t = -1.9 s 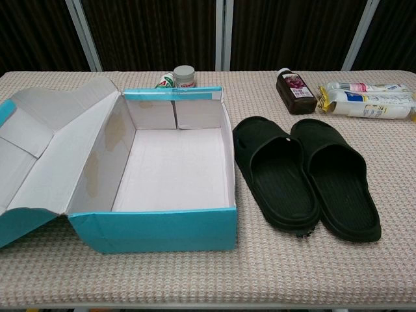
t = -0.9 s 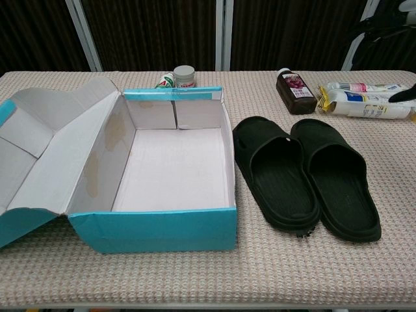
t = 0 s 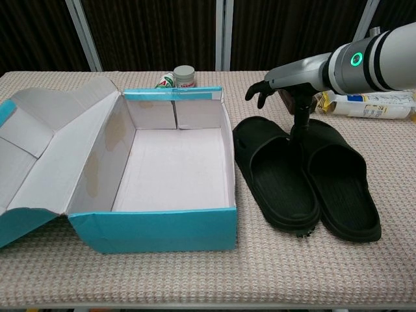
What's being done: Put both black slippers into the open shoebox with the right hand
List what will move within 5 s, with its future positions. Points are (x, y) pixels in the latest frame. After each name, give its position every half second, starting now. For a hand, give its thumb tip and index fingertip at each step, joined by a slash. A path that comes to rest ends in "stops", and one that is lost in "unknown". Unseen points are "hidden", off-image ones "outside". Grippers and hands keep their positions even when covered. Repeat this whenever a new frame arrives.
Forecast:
black slipper with frayed heel: (276, 174) (276, 174) (276, 174) (277, 177) (278, 170) (280, 150) (291, 86) (260, 55) (177, 95) (138, 109) (115, 121)
five-fingered robot hand: (292, 146)/(246, 99) (283, 146)/(241, 108) (281, 147)/(239, 113) (281, 146)/(250, 124) (283, 140)/(267, 125) (287, 117)/(272, 101) (311, 47)/(292, 28) (281, 16)/(261, 0) (197, 59)/(190, 34) (158, 76)/(153, 53) (135, 89)/(133, 66)

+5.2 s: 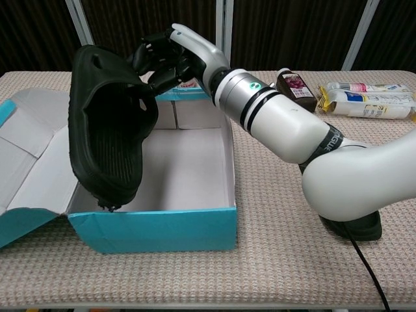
black slipper with frayed heel: (110, 125) (108, 135) (109, 139) (115, 139) (126, 144) (134, 154) (138, 157) (143, 156) stops
five-fingered robot hand: (131, 92)/(129, 69) (129, 105)/(127, 83) (132, 113)/(131, 93) (137, 118)/(139, 100) (146, 126)/(147, 108) (154, 135)/(152, 118) (153, 140)/(148, 107) (151, 138)/(138, 72) (159, 124)/(140, 50) (193, 94)/(166, 13) (303, 88)/(268, 24)

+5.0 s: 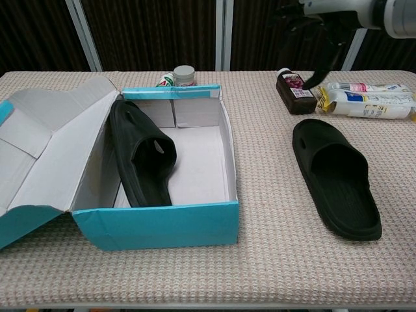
black slipper: (338, 179) (338, 179) (338, 179) (338, 179) (338, 179) (338, 179) (338, 180) (336, 179) (325, 160) (298, 117) (235, 95)
five-fingered robot hand: (303, 88)/(268, 24) (356, 126)/(314, 75) (345, 147)/(305, 100) (341, 153)/(298, 108) (341, 156)/(298, 116) (344, 156)/(302, 123) (345, 156)/(305, 127) (340, 151)/(306, 124) (332, 130)/(298, 100) (313, 81)/(279, 47) (257, 58)/(226, 16)

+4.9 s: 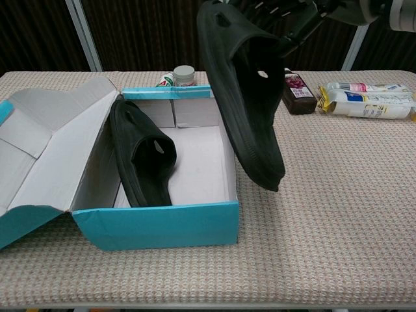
black slipper: (244, 92) (197, 108) (191, 113) (190, 128) (195, 137) (199, 147) (200, 154) (200, 158) (199, 158) (199, 160) (201, 162)
five-fingered robot hand: (266, 53)/(234, 13) (219, 75)/(192, 27) (212, 85)/(186, 38) (210, 101)/(185, 59) (212, 113)/(188, 77) (213, 125)/(189, 89) (210, 131)/(185, 92) (202, 128)/(176, 79) (187, 116)/(160, 56) (178, 127)/(151, 64) (181, 135)/(155, 74)

